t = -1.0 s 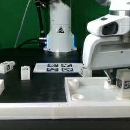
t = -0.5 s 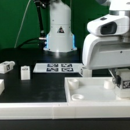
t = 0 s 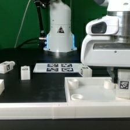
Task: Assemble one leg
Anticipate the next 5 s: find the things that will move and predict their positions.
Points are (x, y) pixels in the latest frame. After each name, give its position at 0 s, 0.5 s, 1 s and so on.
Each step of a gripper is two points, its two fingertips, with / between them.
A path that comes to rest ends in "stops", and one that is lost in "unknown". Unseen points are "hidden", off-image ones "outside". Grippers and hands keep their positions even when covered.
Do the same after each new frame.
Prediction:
gripper: (118, 83)/outside (118, 83)/(129, 86) (119, 82)/(125, 86) (120, 81)/(125, 88) (121, 79)/outside (114, 82)/outside (114, 84)/outside (112, 85)/outside (119, 85)/outside (118, 84)/outside (119, 84)/(128, 87)

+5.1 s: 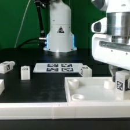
gripper: (119, 83)/(128, 87) (125, 83)/(127, 87) (124, 81)/(128, 89) (118, 80)/outside (113, 82)/outside (112, 84)/outside (119, 84)/outside (118, 84)/outside (118, 82)/(126, 86) (121, 82)/(123, 85) (121, 81)/(121, 85)

